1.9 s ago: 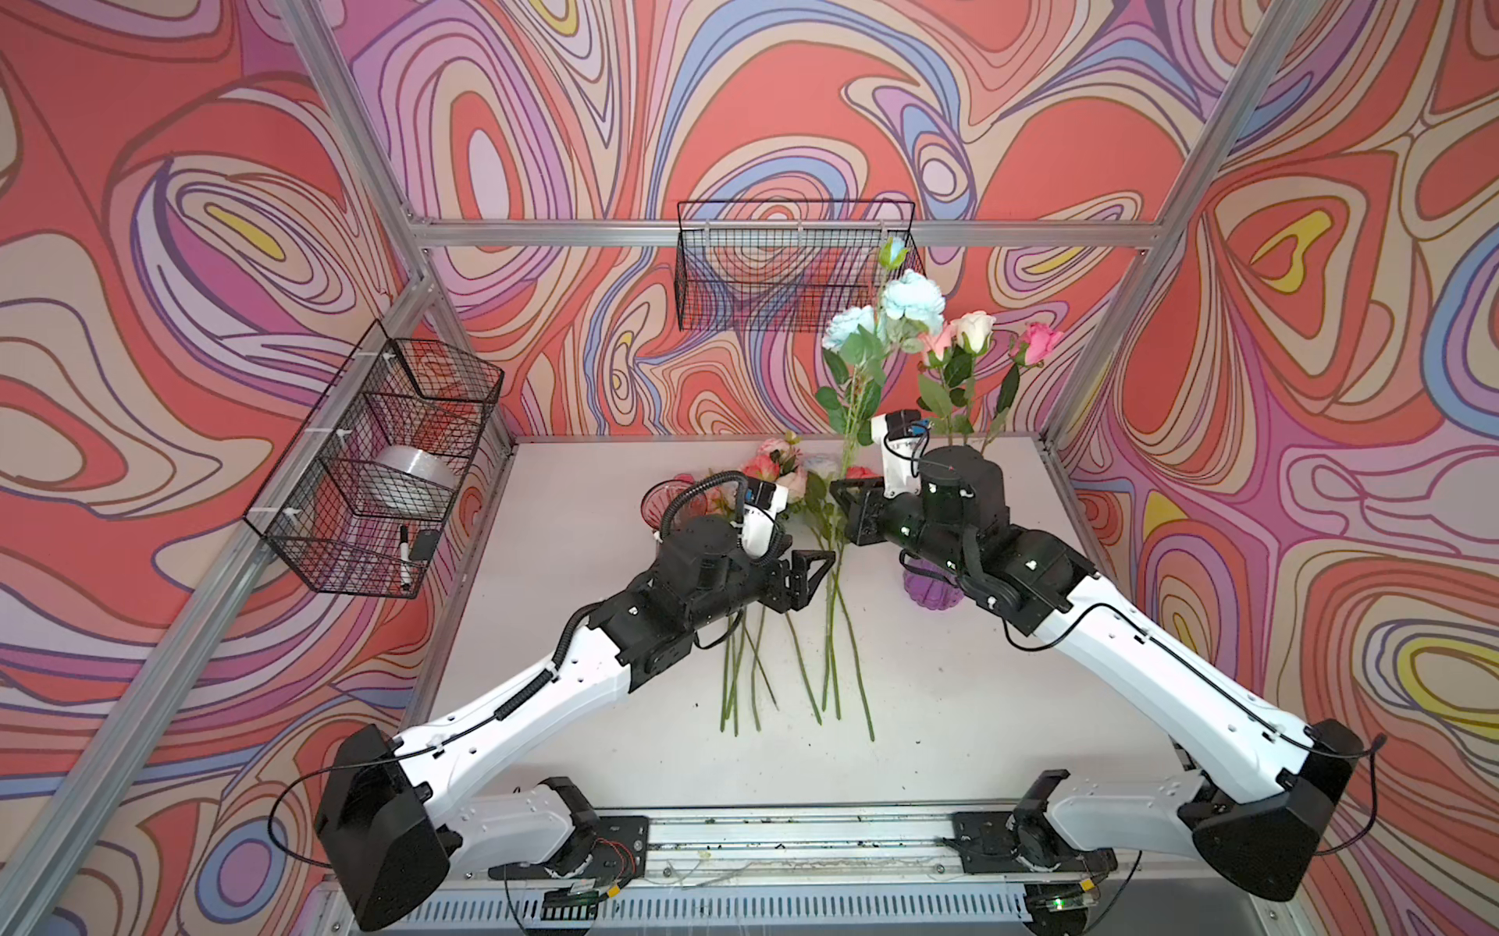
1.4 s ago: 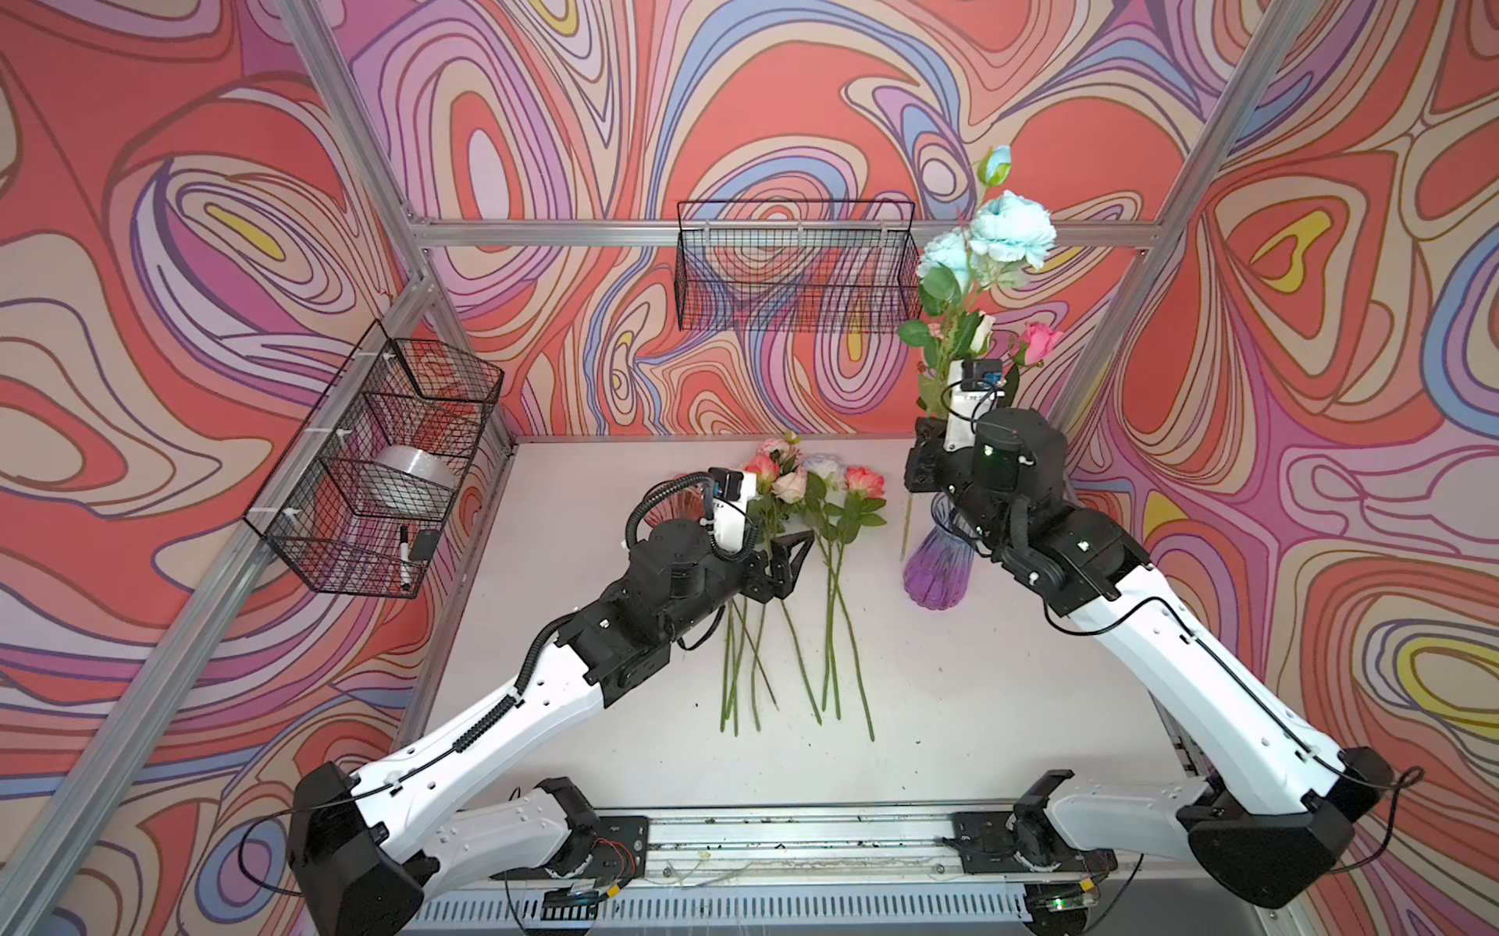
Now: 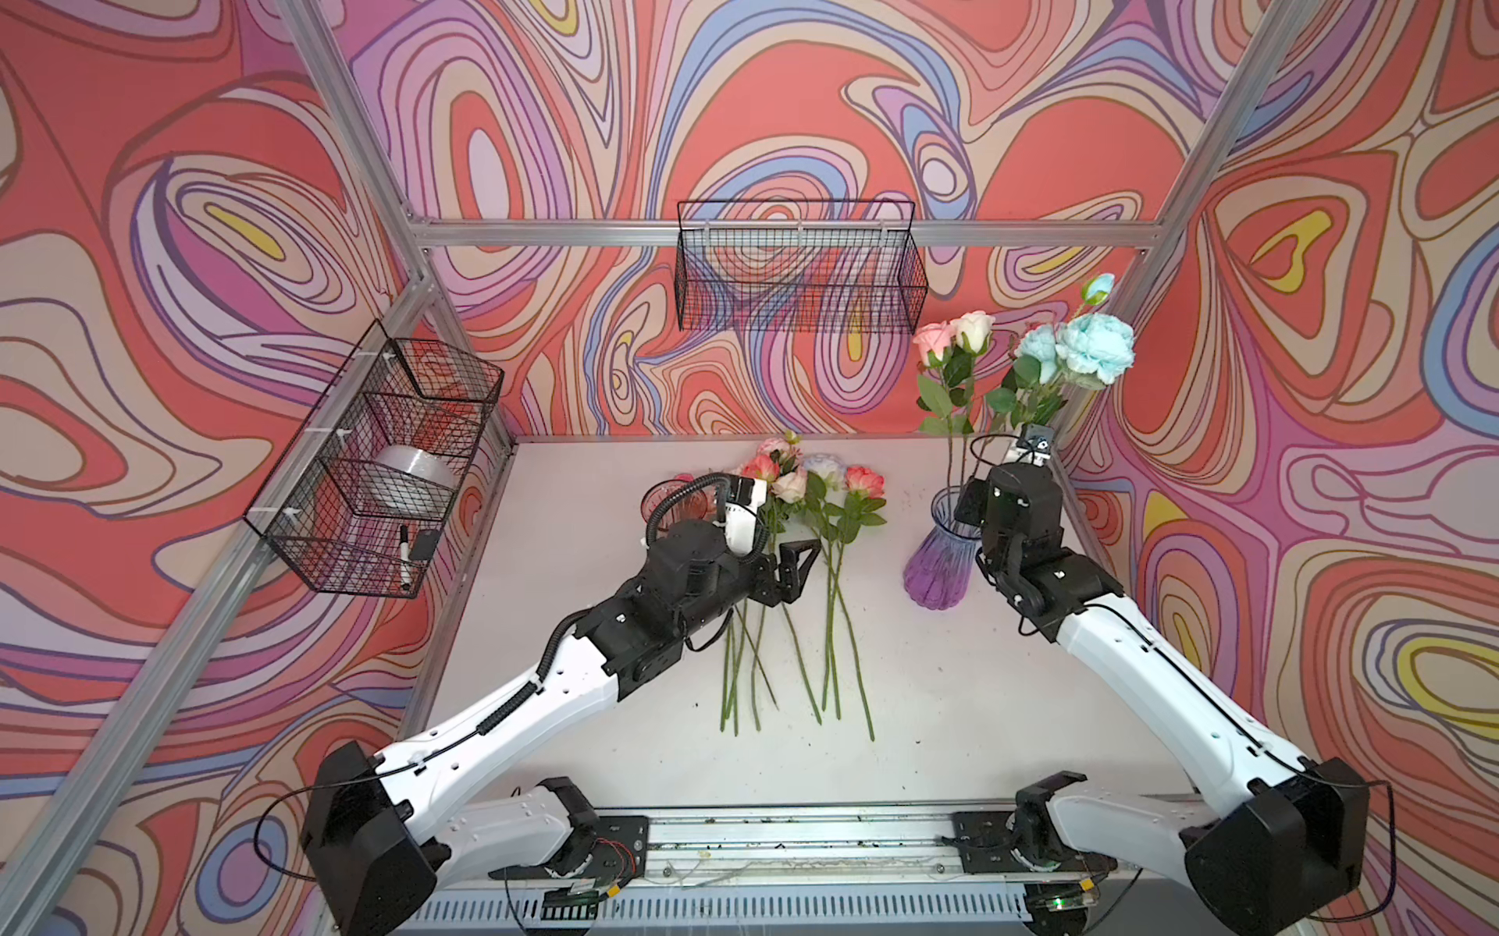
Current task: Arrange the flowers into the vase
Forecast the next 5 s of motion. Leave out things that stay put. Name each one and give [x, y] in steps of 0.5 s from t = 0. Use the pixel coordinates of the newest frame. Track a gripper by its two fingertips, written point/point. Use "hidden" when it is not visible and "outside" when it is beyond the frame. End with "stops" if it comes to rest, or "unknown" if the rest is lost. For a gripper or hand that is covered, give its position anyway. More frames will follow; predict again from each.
light blue flower stem: [1052, 384] [1023, 411] [1012, 421] stops
large coral rose: [778, 552] [778, 552] [778, 552] [778, 552] [778, 552] [779, 552] [785, 542] [785, 497] [809, 434] [834, 417] [843, 414]
robot's left gripper: [772, 530]/[818, 544] [772, 530]/[818, 545] [773, 537]/[814, 545] [762, 566]/[793, 566] [774, 620]/[796, 618] [788, 620]/[798, 619] [787, 605]/[788, 605] [781, 568]/[782, 568] [800, 546]/[802, 546] [822, 544]/[823, 544] [830, 551]/[831, 552]
robot's right gripper: [992, 472]/[996, 473] [984, 486]/[995, 490] [991, 497]/[1001, 500] [970, 514]/[974, 515] [969, 514]/[975, 515] [970, 515]/[976, 516] [970, 515]/[975, 516] [963, 514]/[970, 515] [915, 508]/[931, 508] [824, 525]/[842, 519] [824, 495]/[830, 494]

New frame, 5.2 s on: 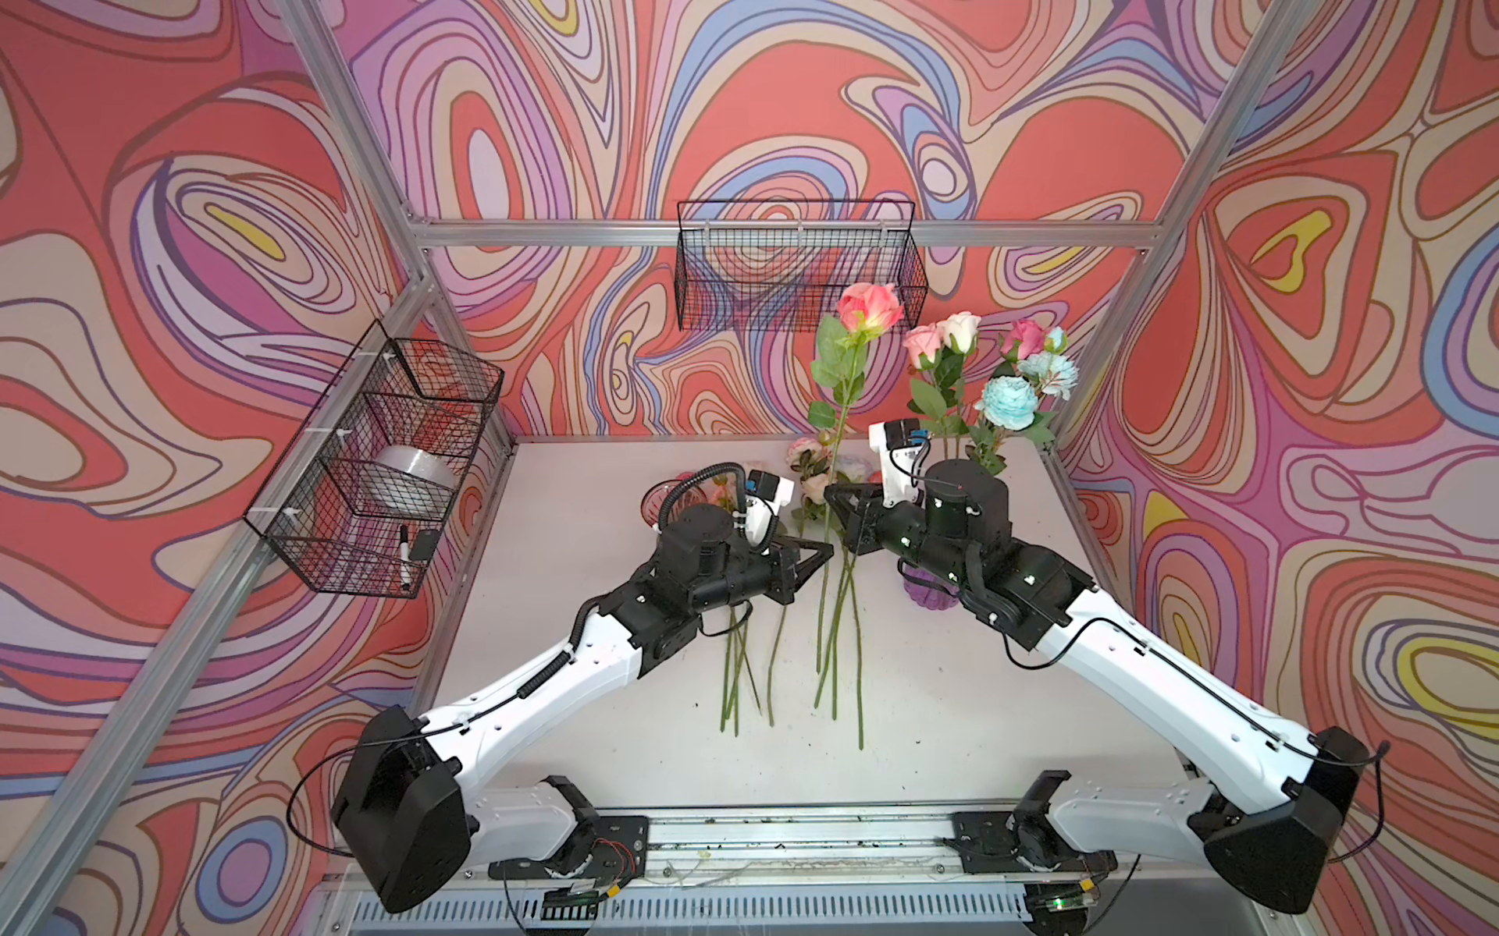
large coral rose: [843, 414] [846, 411] [885, 373] [986, 307] [1081, 267] [1044, 326] [984, 421] [958, 407] stops
robot's left gripper: [830, 551]/[831, 551] [831, 552]/[832, 553] [808, 540]/[839, 550] [796, 534]/[830, 544] [796, 536]/[829, 546] [796, 536]/[829, 546] [796, 537]/[830, 547] [797, 538]/[831, 548] [790, 541]/[823, 545] [770, 571]/[797, 573] [770, 607]/[790, 610]
robot's right gripper: [826, 490]/[827, 490] [820, 490]/[823, 490] [836, 474]/[836, 474] [945, 389]/[945, 389] [1017, 360]/[1017, 360] [981, 406]/[981, 406] [967, 453]/[976, 454] [970, 462]/[987, 465] [983, 475]/[996, 478] [966, 503]/[975, 505] [965, 505]/[975, 507]

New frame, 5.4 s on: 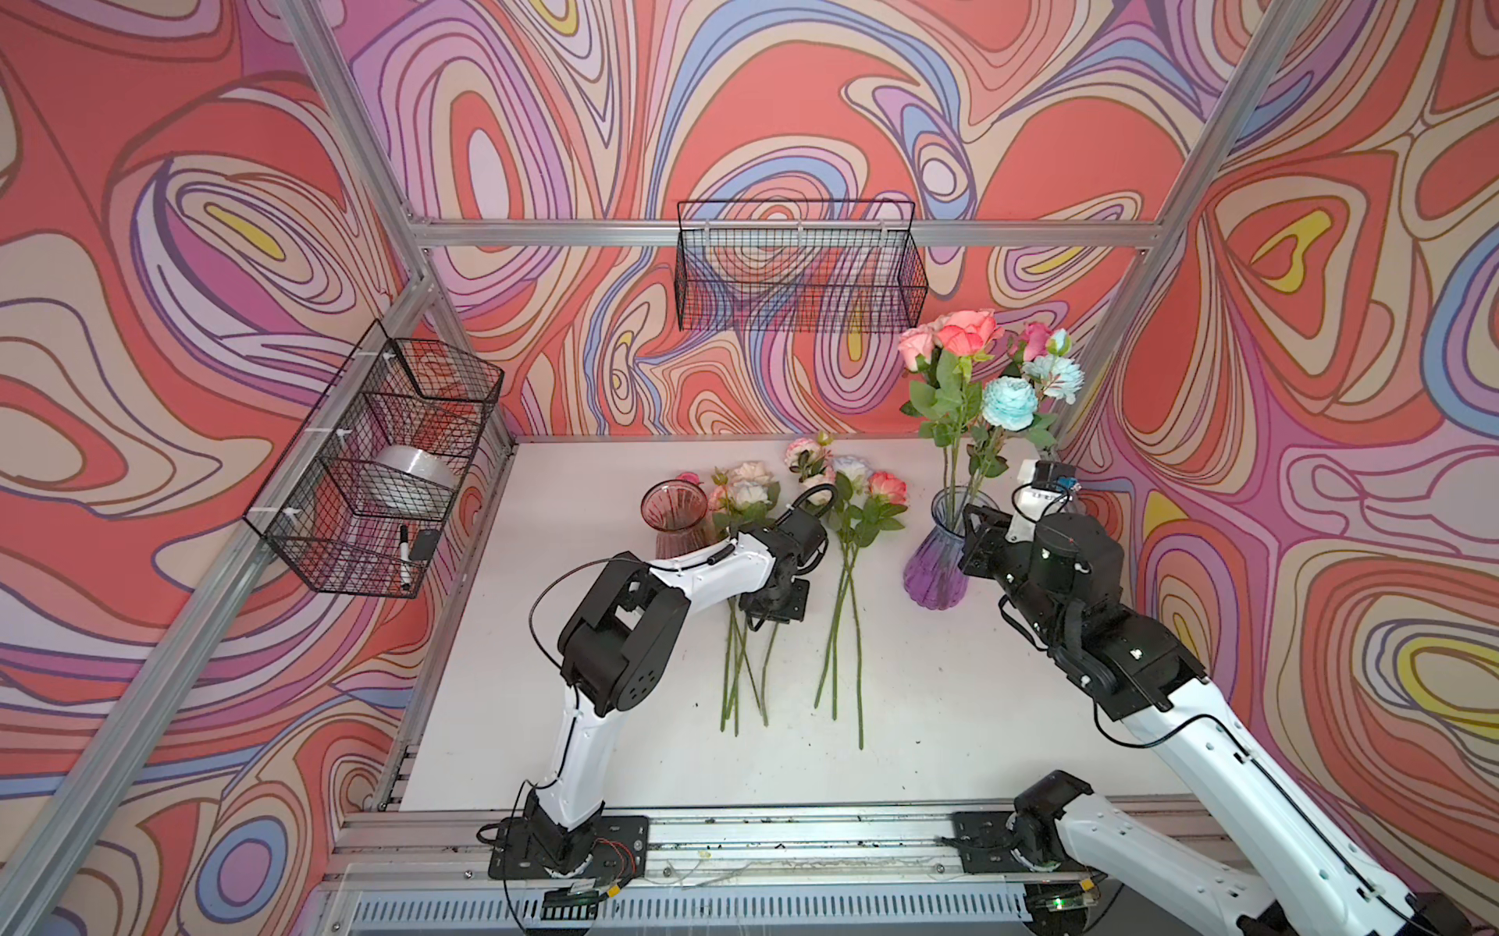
pale pink peony spray: [789, 543] [795, 533] [784, 482] [793, 460] [844, 463] [885, 435] [870, 426] [873, 426] [864, 401] [908, 333] [1022, 254]
robot's left gripper: [776, 614]/[784, 616] [780, 599]/[782, 599] [766, 563]/[768, 564] [771, 554]/[773, 554] [819, 575]/[821, 576] [837, 578]/[838, 579] [828, 571]/[829, 572] [828, 571]/[829, 572] [824, 566]/[832, 571] [793, 543]/[829, 562] [788, 540]/[826, 559]
robot's right gripper: [966, 508]/[977, 510] [968, 510]/[978, 512] [965, 510]/[975, 512] [937, 501]/[958, 504] [899, 502]/[920, 502] [890, 499]/[908, 498] [857, 503]/[872, 500] [844, 495]/[850, 493] [840, 480]/[840, 480] [874, 444]/[874, 444] [991, 376]/[991, 376]

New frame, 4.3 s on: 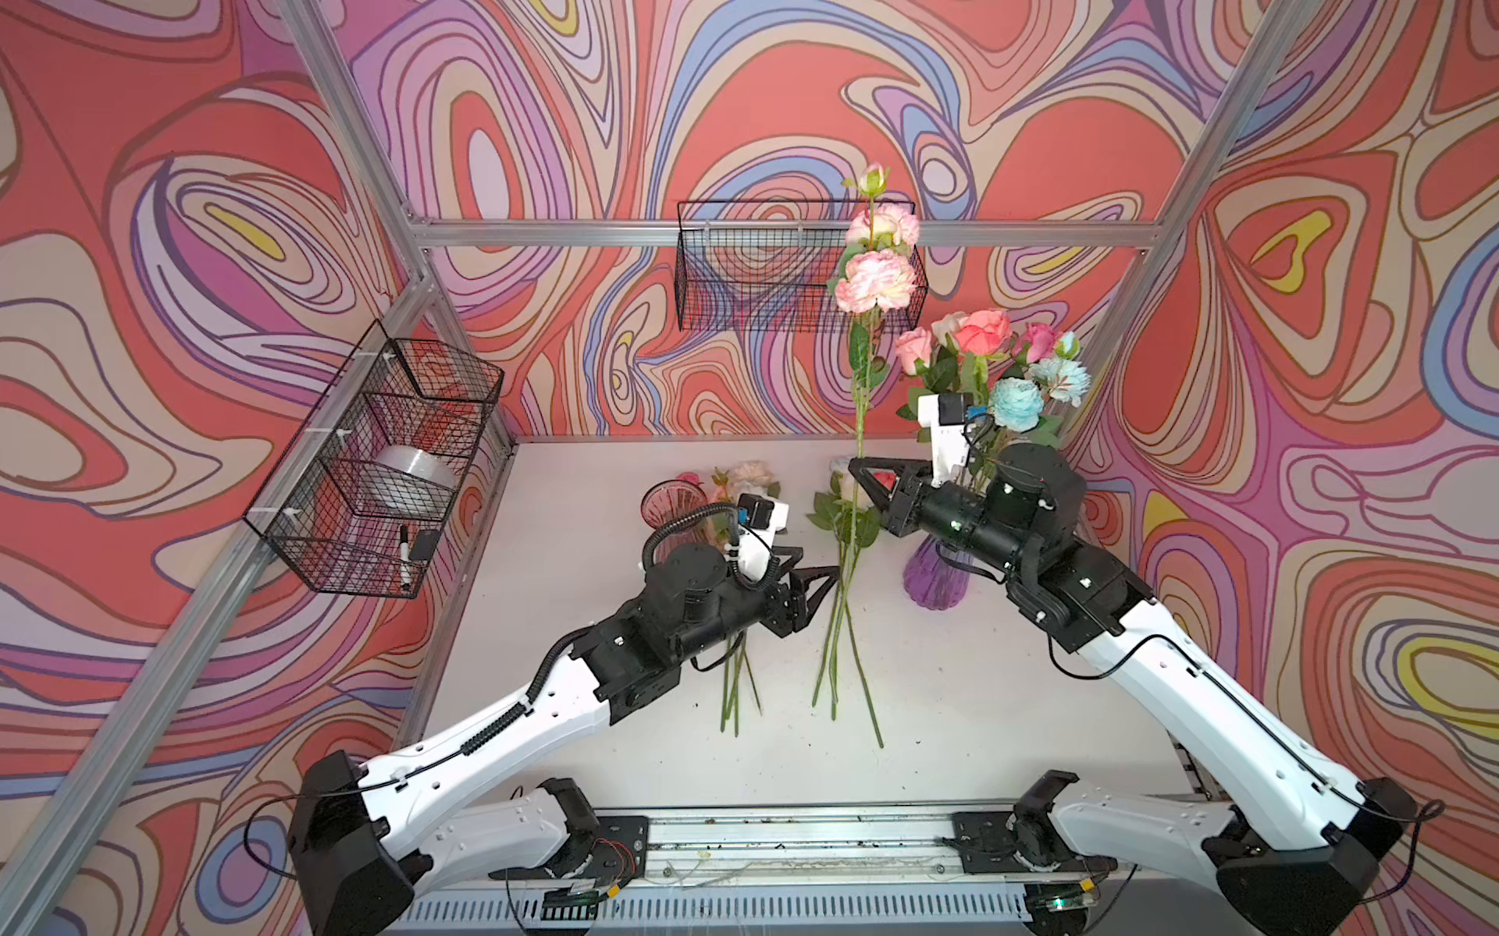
pale pink peony spray: [864, 363] [975, 287] [1085, 212] [1097, 232] [1054, 317] [1043, 382] [1065, 407] [1100, 430] [1138, 447] [1155, 463] [1150, 458]
robot's right gripper: [853, 462]/[853, 462] [939, 409]/[939, 409] [1012, 354]/[1012, 354] [1047, 352]/[1047, 352] [1005, 416]/[1007, 416] [1004, 435]/[1022, 437] [993, 450]/[1017, 454] [985, 454]/[1016, 460] [973, 459]/[1007, 464] [953, 446]/[980, 448] [879, 505]/[890, 504]

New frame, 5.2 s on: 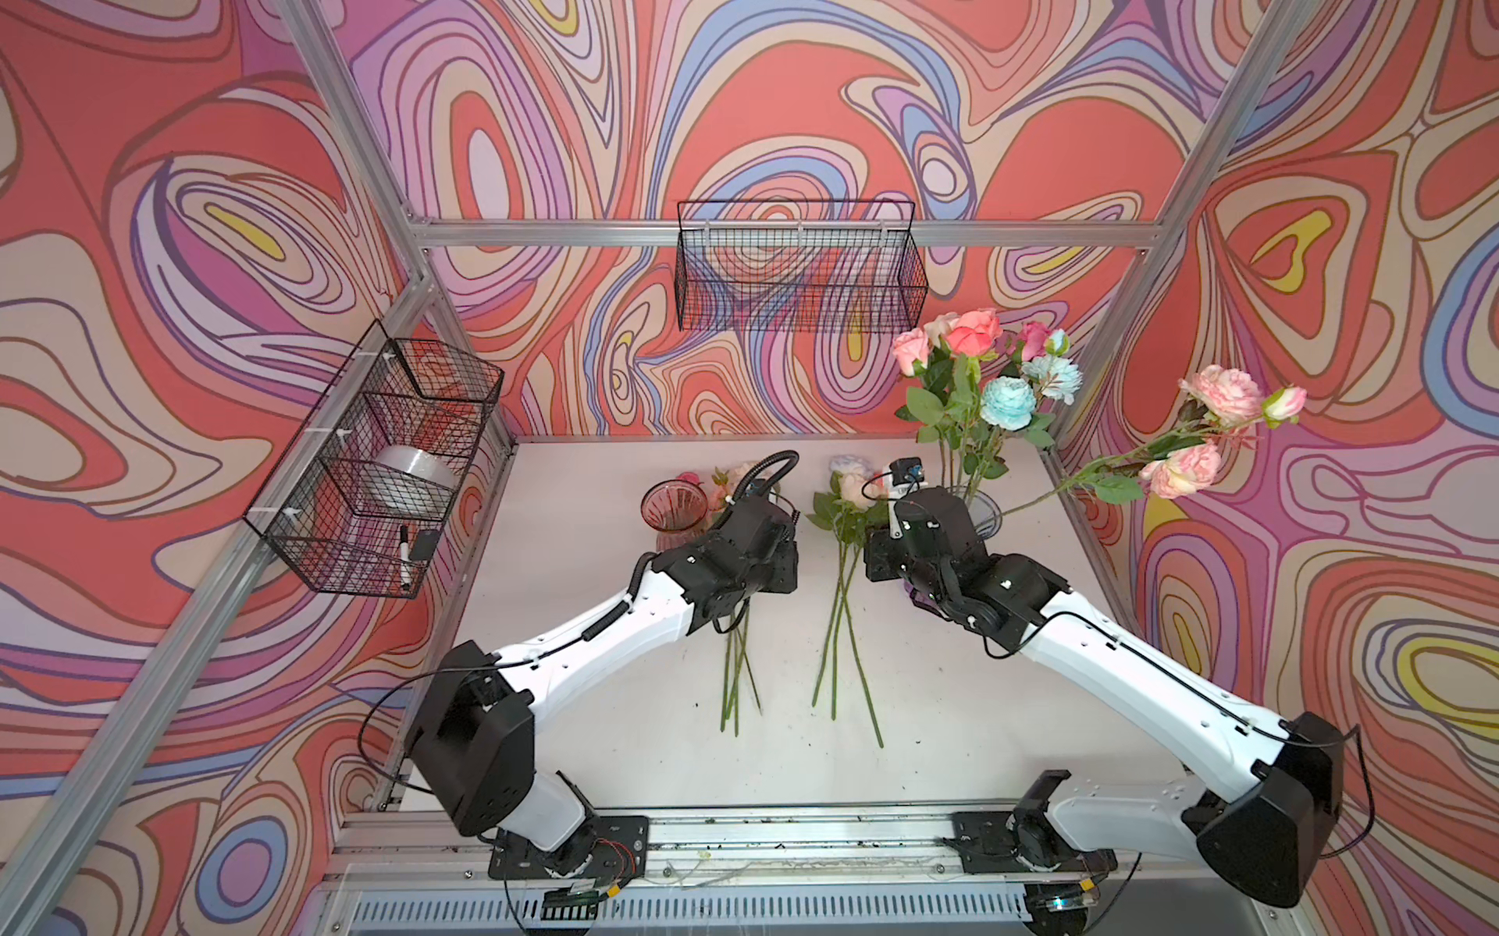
light blue flower stem: [1009, 421] [1009, 421] [1009, 421] [1009, 421] [1009, 421] [1009, 421] [1007, 421] [1003, 421] [958, 415] [977, 396] [996, 361]
large coral rose: [960, 407] [960, 407] [960, 407] [960, 407] [960, 407] [960, 407] [960, 407] [956, 407] [913, 417] [935, 401] [953, 369]
pale pink peony spray: [1148, 456] [1150, 456] [1152, 459] [1154, 461] [1155, 461] [1161, 465] [1156, 464] [1161, 471] [1148, 444] [1168, 432] [1163, 390]
purple glass vase: [944, 555] [944, 555] [944, 555] [944, 555] [944, 555] [944, 555] [944, 555] [944, 555] [934, 551] [950, 532] [959, 494]
pink and white rose stems: [934, 409] [934, 409] [934, 409] [934, 409] [934, 409] [934, 409] [934, 409] [933, 409] [892, 430] [914, 411] [936, 379]
deep pink rosebud stem: [1005, 409] [1005, 409] [1005, 409] [1005, 409] [1005, 409] [1005, 409] [1005, 409] [1001, 409] [945, 401] [965, 386] [982, 353]
robot's right gripper: [868, 529]/[878, 528] [837, 569]/[850, 568] [829, 556]/[843, 556] [844, 547]/[857, 547] [921, 533]/[939, 537] [1008, 525]/[1030, 536] [979, 520]/[996, 530] [975, 528]/[989, 536] [977, 518]/[980, 520] [990, 502]/[993, 504] [1002, 459]/[1004, 460]

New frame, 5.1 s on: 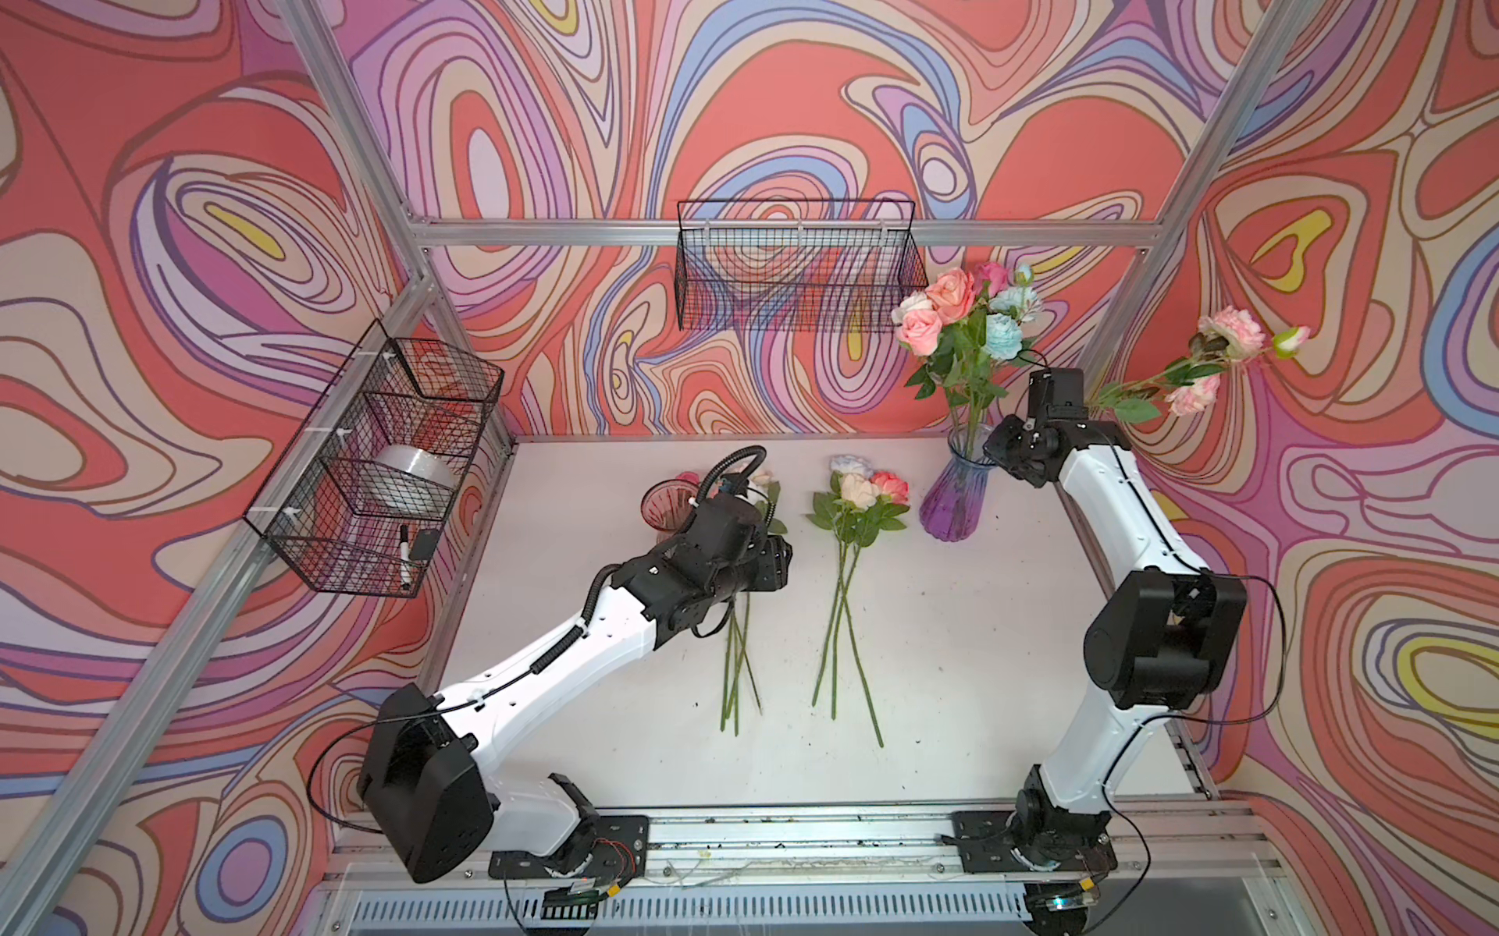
cream rose: [855, 580] [855, 580] [855, 580] [855, 580] [855, 580] [854, 580] [847, 572] [834, 549] [809, 509] [707, 357] [652, 273]
robot's left gripper: [755, 552]/[790, 551] [754, 552]/[791, 552] [755, 553]/[794, 554] [767, 551]/[798, 553] [819, 552]/[844, 557] [830, 560]/[852, 564] [835, 563]/[838, 564] [835, 535]/[837, 536] [810, 515]/[812, 515] [691, 403]/[694, 404] [644, 295]/[647, 295]
robot's right gripper: [1001, 455]/[1003, 456] [992, 453]/[1009, 465] [1010, 442]/[1032, 457] [986, 497]/[1005, 508] [921, 575]/[931, 579] [921, 590]/[930, 594] [916, 587]/[925, 591] [914, 585]/[923, 589] [869, 574]/[883, 578] [824, 571]/[836, 571] [829, 567]/[841, 568]

